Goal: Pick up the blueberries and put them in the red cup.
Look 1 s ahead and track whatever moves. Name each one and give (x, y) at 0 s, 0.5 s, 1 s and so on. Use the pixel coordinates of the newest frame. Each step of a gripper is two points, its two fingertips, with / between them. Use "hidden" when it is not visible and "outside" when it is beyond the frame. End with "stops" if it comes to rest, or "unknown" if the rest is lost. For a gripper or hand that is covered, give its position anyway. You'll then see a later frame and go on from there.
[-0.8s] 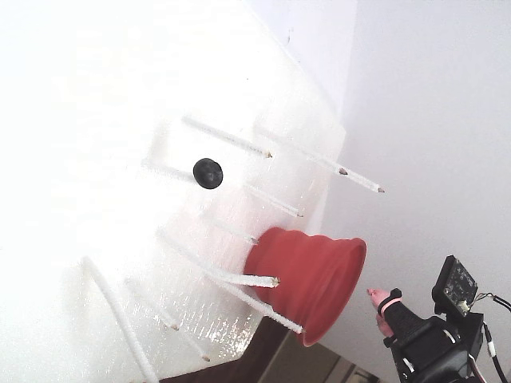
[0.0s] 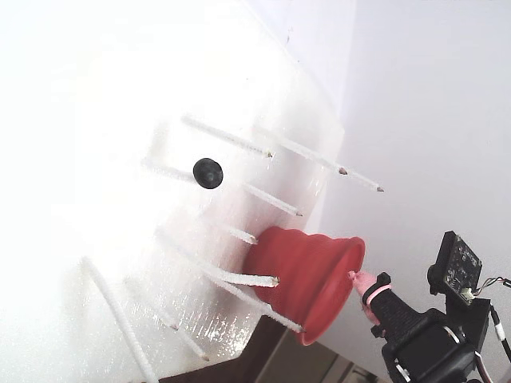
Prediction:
black gripper with pink tips: (350, 274)/(362, 302) (331, 279)/(343, 302) (318, 287)/(327, 303)

